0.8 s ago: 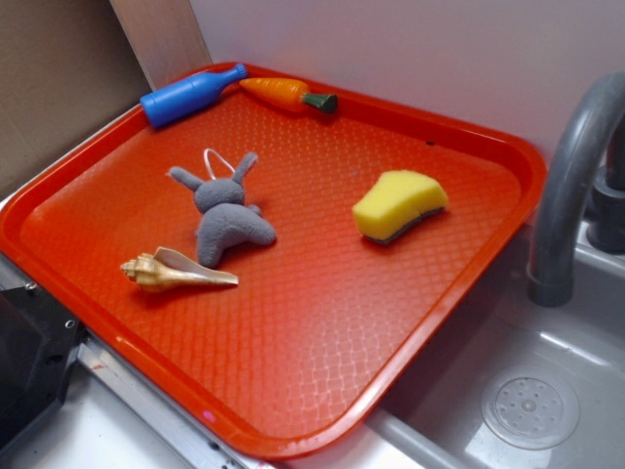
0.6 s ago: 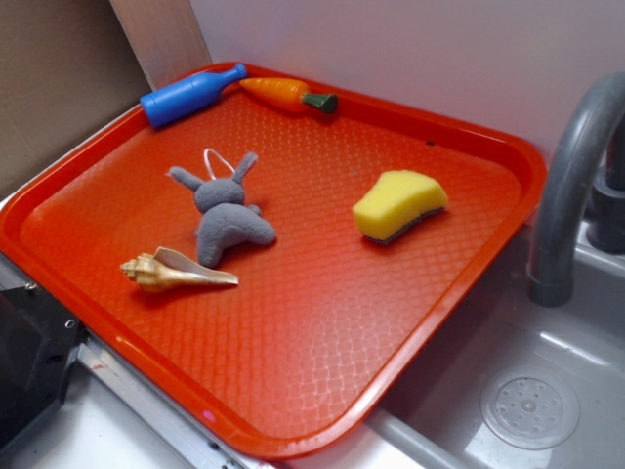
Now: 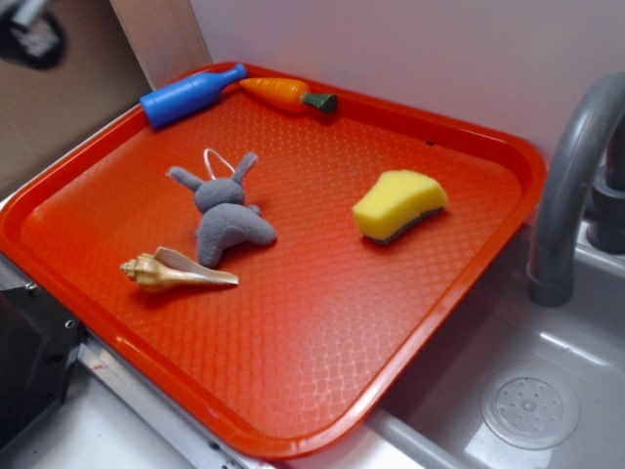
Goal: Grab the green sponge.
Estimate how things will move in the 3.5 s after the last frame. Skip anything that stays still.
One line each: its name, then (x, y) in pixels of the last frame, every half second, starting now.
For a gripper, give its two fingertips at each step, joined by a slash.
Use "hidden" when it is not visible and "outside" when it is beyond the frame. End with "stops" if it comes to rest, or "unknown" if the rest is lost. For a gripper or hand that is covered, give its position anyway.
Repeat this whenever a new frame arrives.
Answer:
yellow sponge with dark green pad: (399, 206) (399, 206) (399, 206) (399, 206) (400, 207) (389, 201) (325, 164) (168, 52)
robot's right gripper: (3, 34)/(52, 44) (126, 61)/(196, 64) (265, 114)/(337, 124) (351, 174)/(421, 196) (363, 202)/(429, 229) (385, 211)/(424, 229) (302, 163)/(337, 179) (100, 37)/(132, 47)

